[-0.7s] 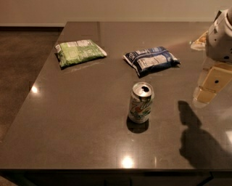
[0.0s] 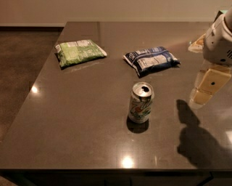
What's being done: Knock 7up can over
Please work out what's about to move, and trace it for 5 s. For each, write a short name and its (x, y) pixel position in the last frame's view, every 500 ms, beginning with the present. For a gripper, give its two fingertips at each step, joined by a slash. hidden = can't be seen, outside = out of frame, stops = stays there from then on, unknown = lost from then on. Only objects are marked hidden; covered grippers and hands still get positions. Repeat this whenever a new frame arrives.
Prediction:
7up can: (141, 103) (141, 103) (141, 103) (141, 103) (141, 103) (142, 97) (142, 92) (148, 83) (154, 80) (157, 82) (150, 84)
robot gripper: (194, 107)/(189, 49) (184, 112)/(177, 58) (174, 118)/(165, 67) (161, 121)/(149, 73) (151, 118)/(140, 78) (148, 108)/(142, 79) (146, 97)/(144, 81) (150, 89)/(147, 73) (157, 86)/(152, 71) (161, 88)/(155, 73) (161, 91)/(153, 70)

